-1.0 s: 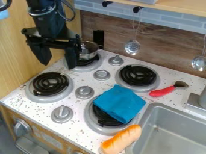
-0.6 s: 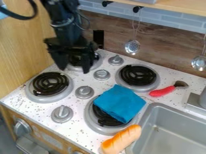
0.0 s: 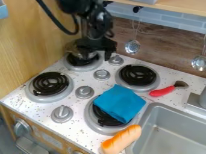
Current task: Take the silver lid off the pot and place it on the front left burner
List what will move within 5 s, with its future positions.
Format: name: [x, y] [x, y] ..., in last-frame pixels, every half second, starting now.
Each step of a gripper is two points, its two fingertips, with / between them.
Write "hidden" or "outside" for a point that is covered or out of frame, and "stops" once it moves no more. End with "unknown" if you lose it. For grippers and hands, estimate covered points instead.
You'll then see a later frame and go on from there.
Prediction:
silver pot lid: [84, 48] [84, 48] [84, 48] [84, 48] [84, 48] [84, 48] [84, 48] [83, 48] [81, 49] [79, 47] [73, 47]
black robot gripper: [85, 58]/[107, 60] [85, 50]/[102, 51] [83, 50]/[99, 51] [83, 50]/[98, 52] [80, 47]/[95, 49] [78, 46]/[92, 49] [79, 48]/[89, 51] [80, 51]/[85, 53] [79, 52]/[83, 53] [76, 50]/[80, 52] [71, 51]/[76, 52]

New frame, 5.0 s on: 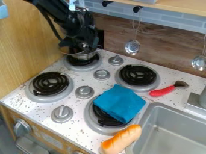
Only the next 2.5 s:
silver pot lid: [73, 47] [66, 54] [51, 63] [46, 76] [46, 82] [46, 82]
black robot gripper: [71, 51]/[76, 52] [64, 58]/[68, 60] [46, 67]/[52, 69] [43, 80]/[49, 82] [42, 86]/[49, 88] [39, 79]/[54, 85]

